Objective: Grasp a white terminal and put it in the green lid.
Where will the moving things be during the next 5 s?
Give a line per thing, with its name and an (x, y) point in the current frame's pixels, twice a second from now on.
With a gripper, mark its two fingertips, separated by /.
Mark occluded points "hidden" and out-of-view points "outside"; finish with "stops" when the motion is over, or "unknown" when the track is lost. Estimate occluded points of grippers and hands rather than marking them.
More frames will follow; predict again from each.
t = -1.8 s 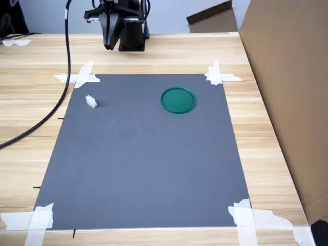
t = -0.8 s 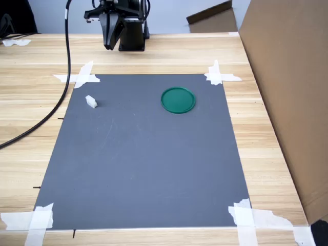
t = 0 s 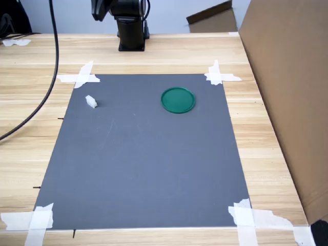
gripper: (98, 22)/(98, 22) (80, 14)/(80, 14) (77, 8)/(77, 8) (104, 0)/(104, 0) outside outside (137, 13)/(137, 13) (109, 25)/(109, 25) (75, 25)/(75, 25) (57, 34)/(57, 34) (77, 46)/(69, 50)

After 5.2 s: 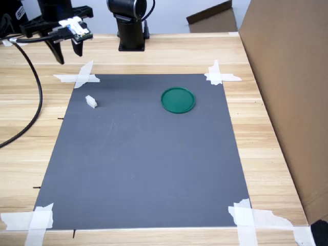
white terminal: (91, 101) (91, 101) (91, 101) (91, 101) (91, 101) (91, 101) (91, 101) (90, 98) (105, 88) (141, 79) hidden
gripper: (79, 53)/(61, 61) (85, 60)/(61, 72) (99, 74)/(76, 88) (95, 78)/(75, 92) (102, 91)/(81, 105) (99, 93)/(79, 108) (103, 96)/(84, 112) (95, 103)/(91, 106) (94, 86)/(89, 89) (150, 79)/(148, 83) (176, 81)/(175, 85)

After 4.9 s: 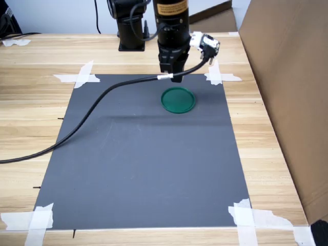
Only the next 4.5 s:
gripper: (177, 77)/(176, 81) (174, 93)/(173, 96) (179, 92)/(178, 96) (177, 95)/(175, 99) (176, 92)/(173, 101) (177, 78)/(167, 92) (101, 57)/(101, 57) outside (110, 10)/(110, 10) (116, 51)/(116, 51)

